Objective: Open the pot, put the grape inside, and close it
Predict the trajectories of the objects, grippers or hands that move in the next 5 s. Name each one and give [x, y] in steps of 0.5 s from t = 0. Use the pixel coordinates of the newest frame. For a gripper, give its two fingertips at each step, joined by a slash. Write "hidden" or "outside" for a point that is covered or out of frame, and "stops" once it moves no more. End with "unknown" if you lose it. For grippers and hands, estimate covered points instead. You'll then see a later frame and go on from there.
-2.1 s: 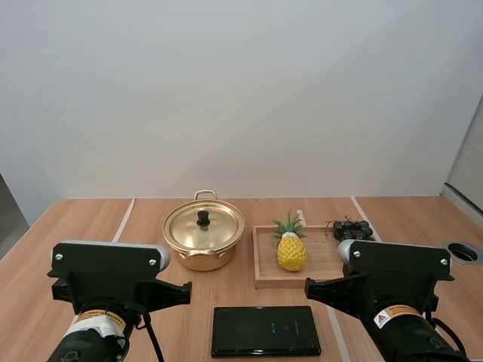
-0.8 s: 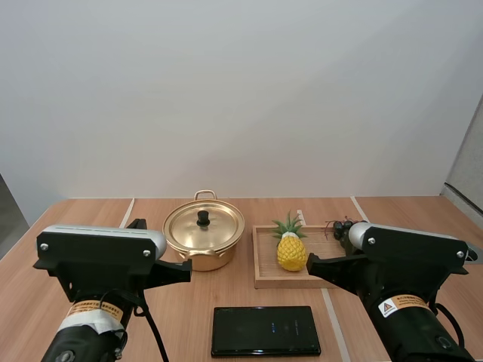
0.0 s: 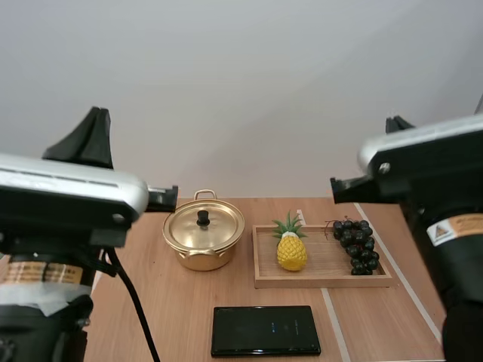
robot's left gripper: [102, 115]/[102, 115] outside outside [141, 45]/[141, 45] [152, 74]/[152, 74] [167, 128]/[167, 128] [167, 135]/[168, 136] [148, 133]/[186, 137] [158, 137]/[193, 143] [184, 164]/[215, 168] [184, 186]/[213, 190]
robot's right gripper: [395, 124]/[395, 124] outside [409, 16]/[409, 16] [384, 66]/[384, 66] [385, 110]/[385, 110] [386, 163]/[386, 163] [387, 166]/[388, 166] [365, 167]/[410, 165] [363, 164]/[408, 162] stops

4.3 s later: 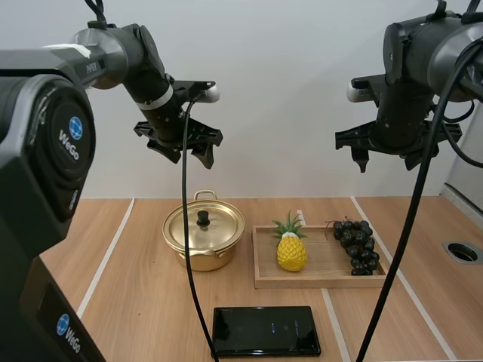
gold pot lid with black knob: [204, 225] [204, 225] [204, 225] [204, 225] [204, 225] [204, 224] [203, 218] [201, 178] [178, 59] hidden hidden
robot's left gripper: [177, 156]/[209, 161] [187, 175]/[216, 178] [187, 195]/[215, 203] [185, 202]/[212, 211] [188, 205]/[215, 214] [190, 209]/[217, 218] [202, 210]/[212, 213] [201, 168]/[212, 170] [186, 41]/[201, 45] outside outside
robot's right gripper: [363, 163]/[408, 161] [361, 163]/[405, 162] [360, 161]/[404, 160] [359, 160]/[403, 159] [354, 160]/[397, 161] [354, 160]/[398, 161] [354, 160]/[398, 161] [355, 160]/[398, 160] [355, 160]/[398, 160] [357, 157]/[400, 157] [350, 183]/[390, 183]

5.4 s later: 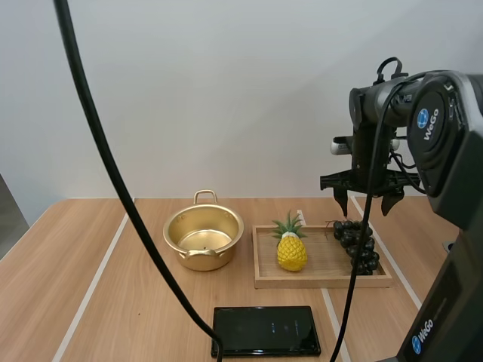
bunch of dark grapes: [357, 245] [357, 245] [357, 245] [364, 222] [364, 194] [337, 143] [309, 92] [277, 60] [227, 108] [196, 156] [197, 197]
robot's right gripper: [345, 209]/[382, 209] [342, 231]/[378, 230] [341, 255]/[376, 254] [354, 254]/[378, 252] [359, 193]/[382, 191] [358, 125]/[383, 124] [324, 80]/[347, 81] [274, 58]/[294, 60] [207, 100]/[225, 91] [193, 172]/[207, 160] [195, 207]/[208, 197]

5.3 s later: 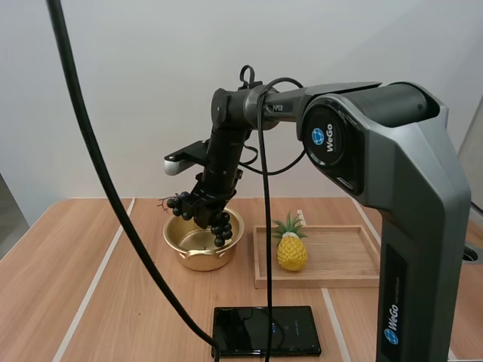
bunch of dark grapes: [201, 216] [203, 225] [203, 230] stops
robot's right gripper: [200, 223]/[213, 213] [206, 235]/[218, 225] [218, 244]/[230, 233] [214, 239]/[226, 230] [213, 240]/[223, 231] [214, 245]/[224, 237] [214, 244]/[225, 237] [206, 237]/[230, 223] [198, 189]/[224, 175] [216, 115]/[244, 96] [286, 55]/[324, 44]

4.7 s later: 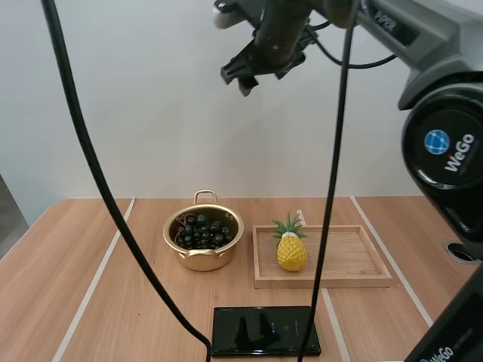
gold pot lid with black knob: hidden hidden hidden [160, 45] [181, 114] [195, 153] [199, 179] [201, 202] [202, 214] [203, 225] [202, 226]
robot's left gripper: outside outside outside [156, 16]/[174, 20] [173, 96]/[188, 100] [193, 134]/[206, 136] [198, 165]/[210, 166] [199, 189]/[210, 191] [204, 197]/[215, 199] [203, 208]/[214, 211] [202, 207]/[212, 211]
robot's right gripper: [243, 89]/[276, 74] [305, 37]/[348, 29] outside outside outside outside stops

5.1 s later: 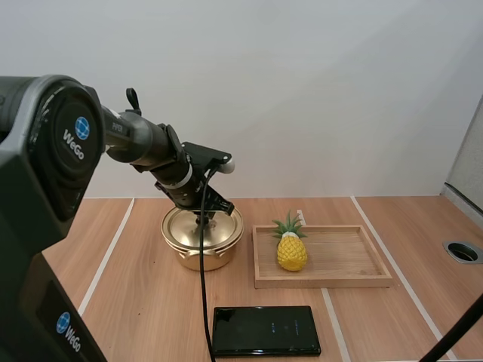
robot's left gripper: [201, 210]/[212, 214] [201, 212]/[211, 215] [201, 211]/[212, 214] [191, 204]/[220, 214] [189, 197]/[219, 205] [180, 105]/[204, 114] outside outside outside outside outside

